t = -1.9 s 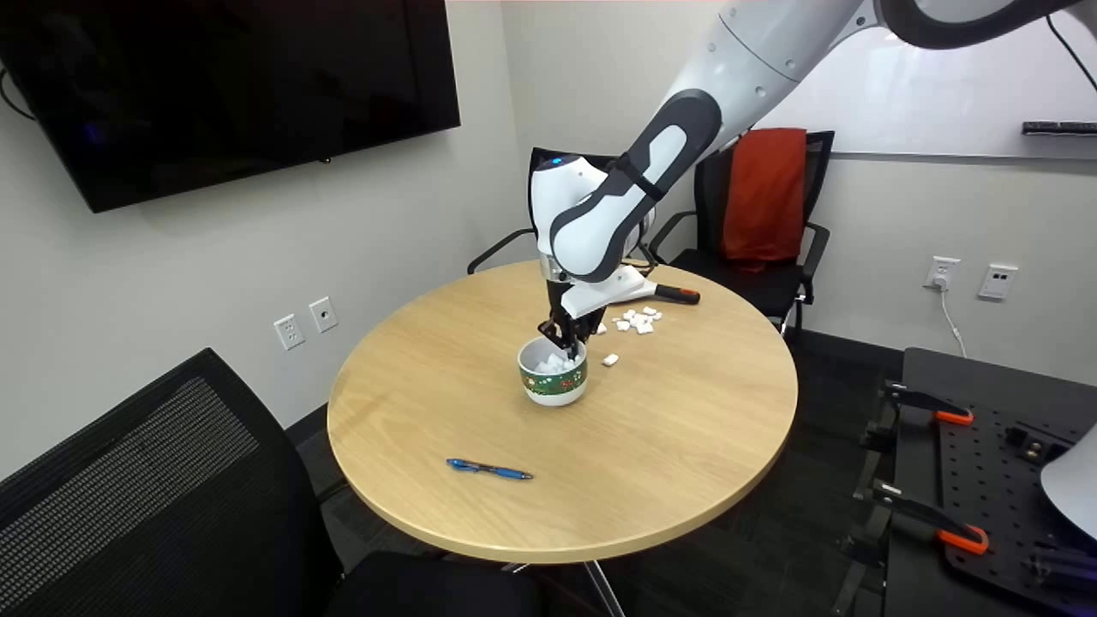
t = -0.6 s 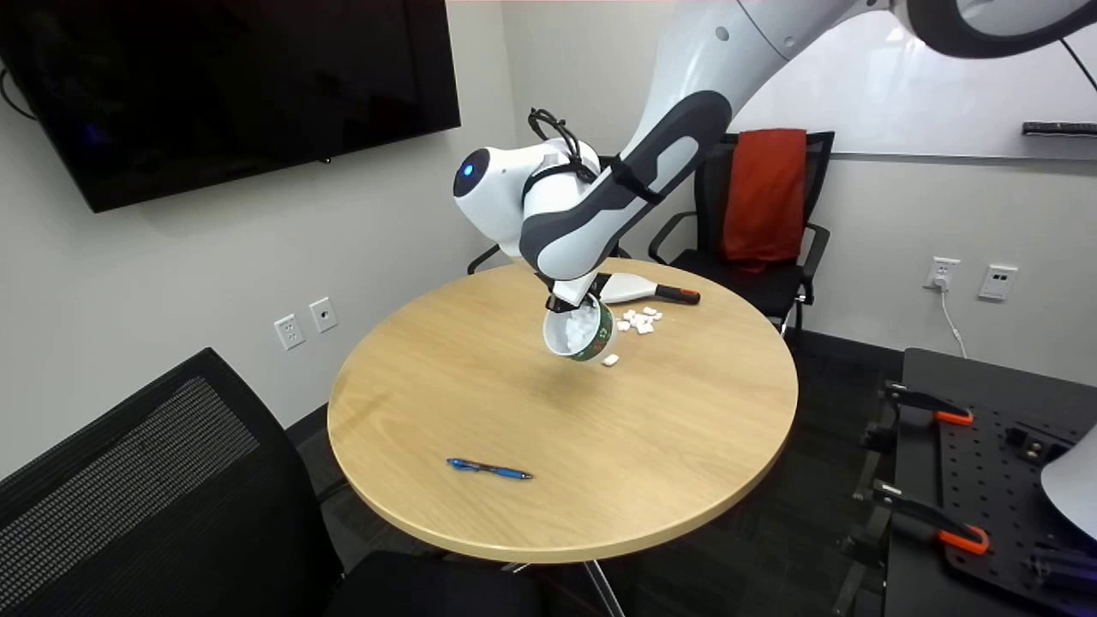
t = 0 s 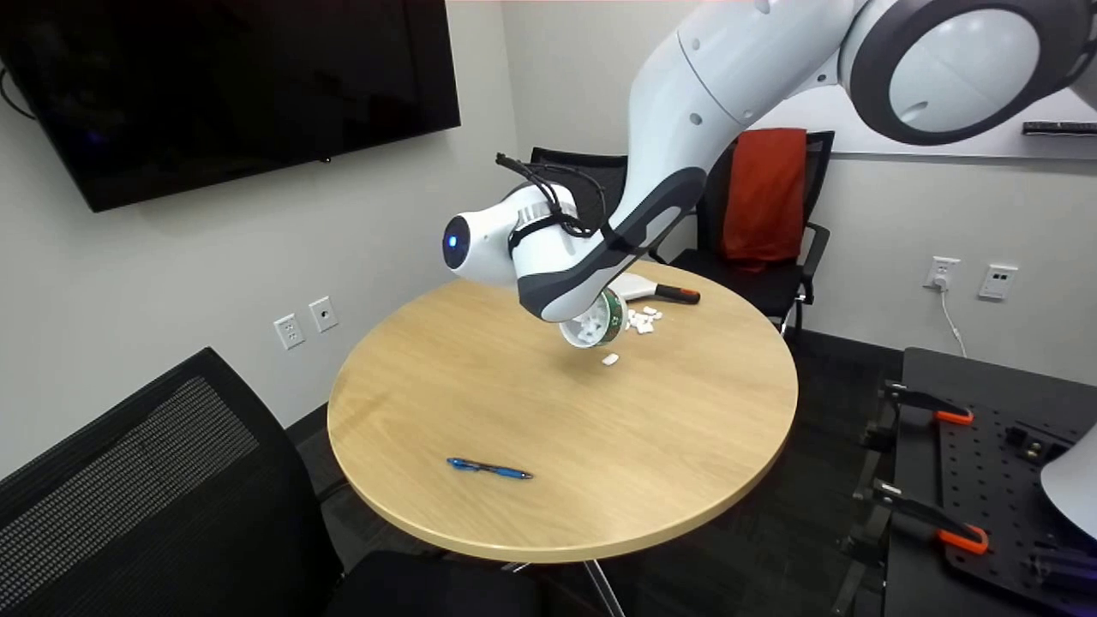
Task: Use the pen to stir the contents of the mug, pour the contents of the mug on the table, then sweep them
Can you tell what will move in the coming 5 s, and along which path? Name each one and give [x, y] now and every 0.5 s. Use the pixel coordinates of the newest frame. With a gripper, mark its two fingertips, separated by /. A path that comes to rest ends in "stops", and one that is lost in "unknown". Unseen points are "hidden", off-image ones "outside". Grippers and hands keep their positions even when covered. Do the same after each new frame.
green and white mug: [591, 317] [588, 304] [585, 290] [582, 279] [579, 278] [576, 276] hidden hidden hidden [518, 329] [497, 344]
small white foam pieces: [588, 320] hidden hidden hidden hidden hidden hidden hidden [567, 360] stops
gripper: [599, 285]/[597, 291] [598, 284]/[597, 290] [585, 259]/[585, 266] [572, 256]/[574, 262] [565, 258]/[568, 262] [562, 259]/[565, 264] [566, 254]/[568, 259] [562, 249]/[563, 255] [542, 259]/[541, 266] [523, 280]/[521, 286] [503, 308]/[501, 314]

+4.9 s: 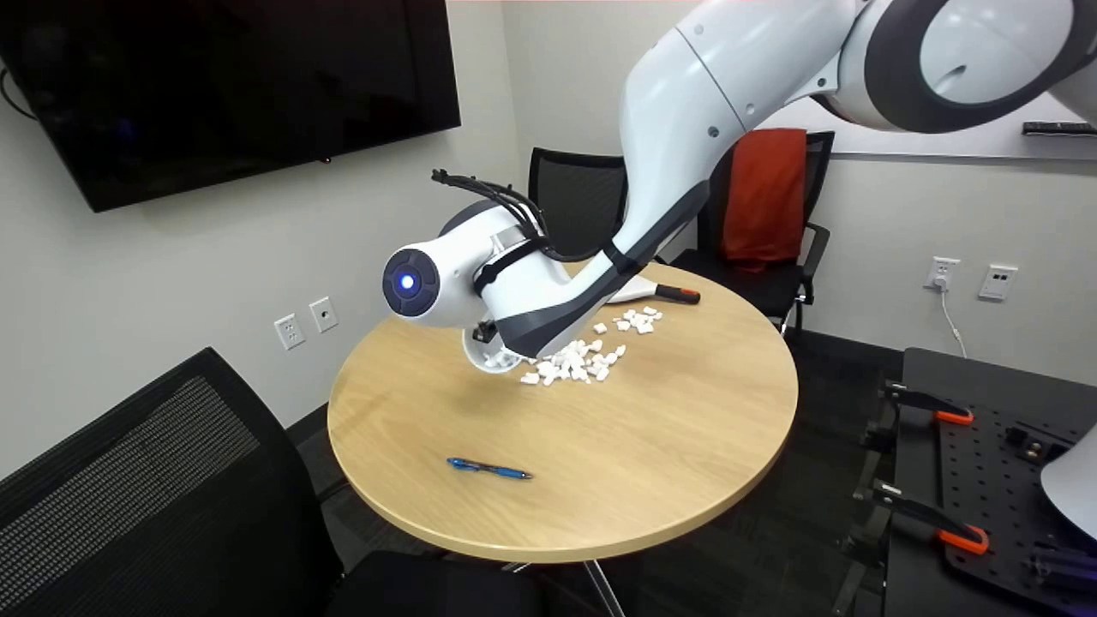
green and white mug: [499, 341] [484, 362] [472, 382] [469, 395] [474, 398] stops
gripper: [507, 304]/[505, 310] [491, 330]/[489, 336] [485, 348]/[482, 354] [485, 362]/[482, 368] [490, 367]/[487, 373] [487, 366]/[483, 376] [486, 351]/[472, 385] [489, 323]/[480, 368] [537, 260]/[528, 305] [597, 226]/[588, 270] [594, 233]/[584, 277]

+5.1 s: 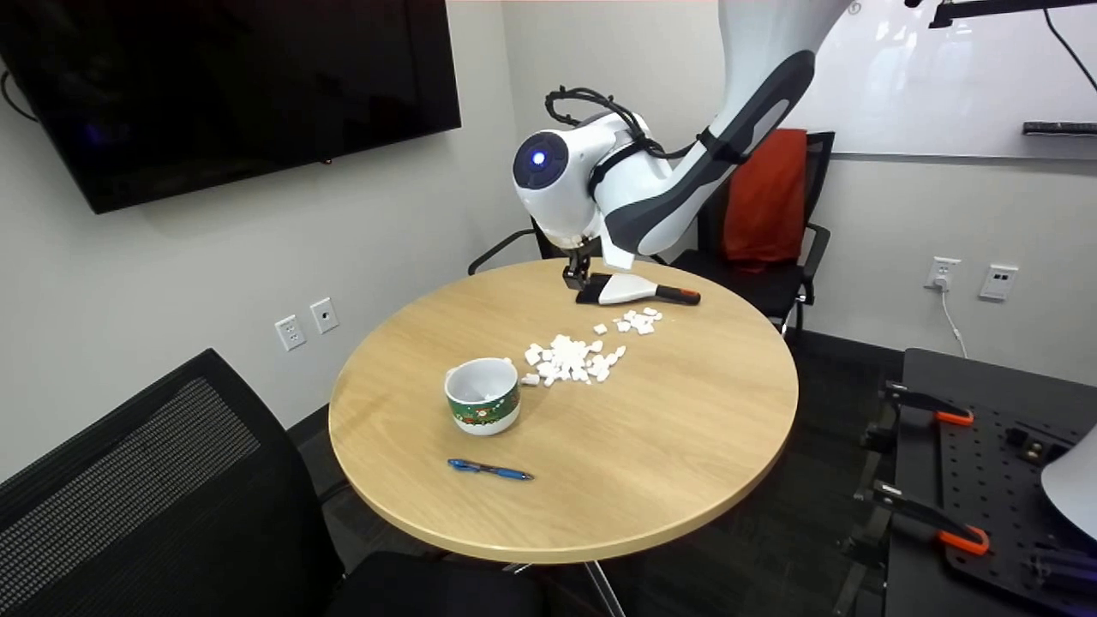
gripper: [594, 235]/[584, 279] [617, 231]/[605, 264] [649, 255]/[640, 276] [655, 255]/[645, 277] [679, 242]/[666, 262] [683, 241]/[670, 262] [692, 244]/[681, 267] [685, 256]/[676, 277] [683, 263]/[675, 283] [674, 269]/[667, 289] [675, 273]/[668, 293]

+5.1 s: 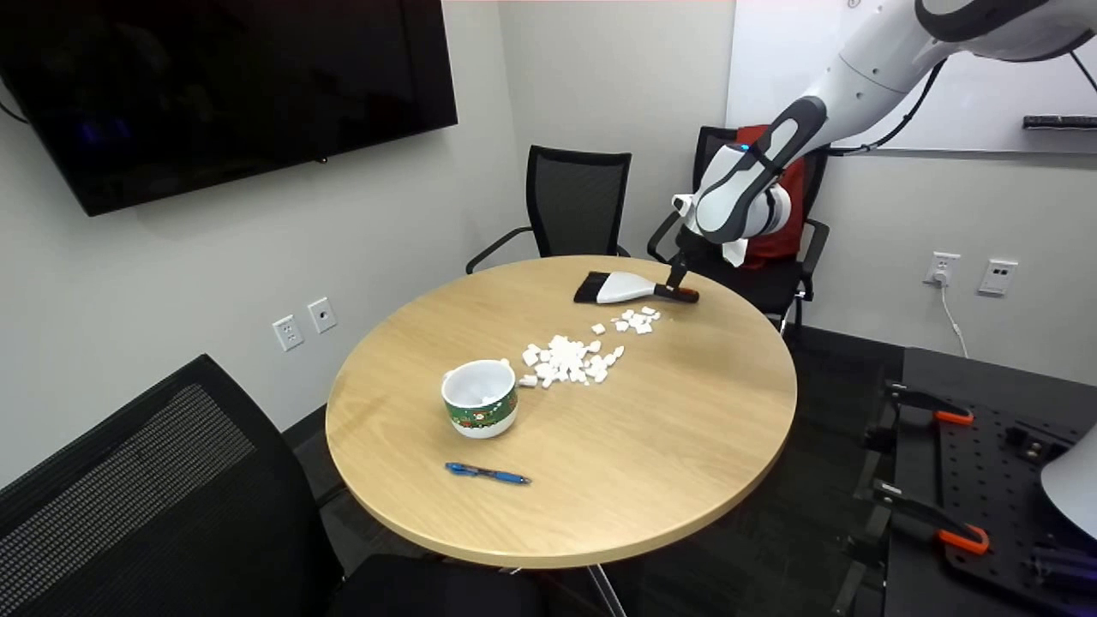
white brush with black bristles: [633, 290] [633, 290] [633, 290] [628, 288] [624, 286] [616, 272] [596, 263] [572, 270] [549, 285] [534, 309] [538, 325]
gripper: [675, 274]/[668, 294] [669, 278]/[663, 298] [658, 281]/[652, 300] [650, 287]/[647, 297] [649, 285]/[647, 294] [642, 262]/[641, 270] [619, 248]/[619, 257] [592, 250]/[595, 260] [572, 265]/[578, 275] [552, 283]/[561, 293] [559, 305]/[570, 314]

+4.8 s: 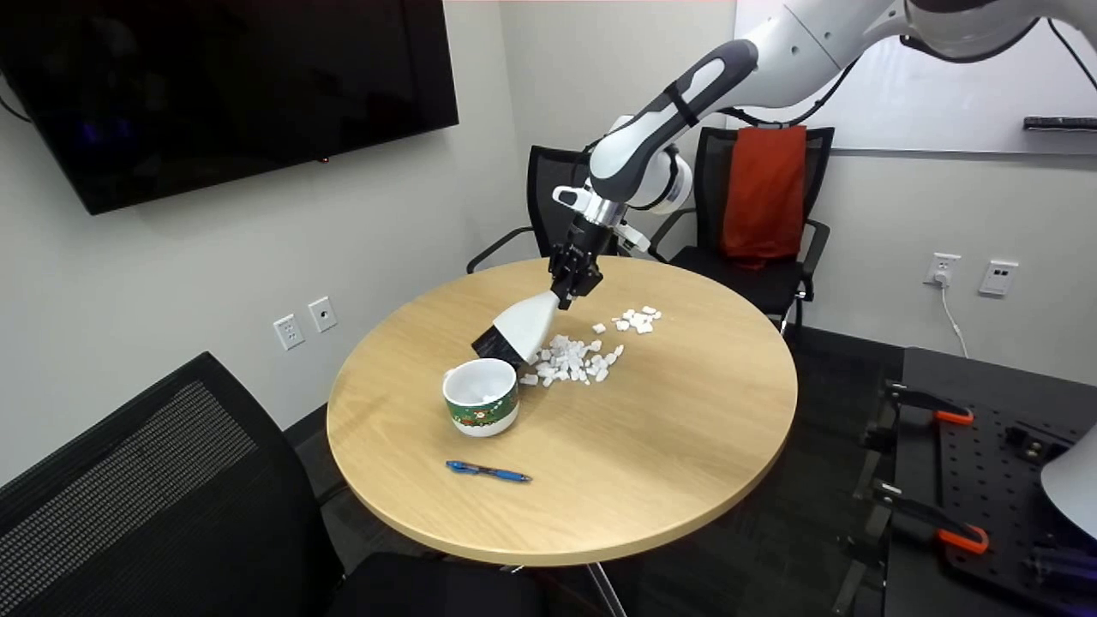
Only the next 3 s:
small white foam pieces: [567, 360] [573, 360] [582, 358] [598, 354] [608, 351] stops
white brush with black bristles: [530, 322] [551, 330] [575, 329] [603, 316] [624, 314] [630, 324] [629, 326]
gripper: [553, 298]/[563, 308] [572, 307]/[584, 317] [597, 302]/[608, 311] [626, 287]/[637, 297] [649, 274]/[661, 283] [668, 261]/[679, 270] [663, 256]/[675, 266]

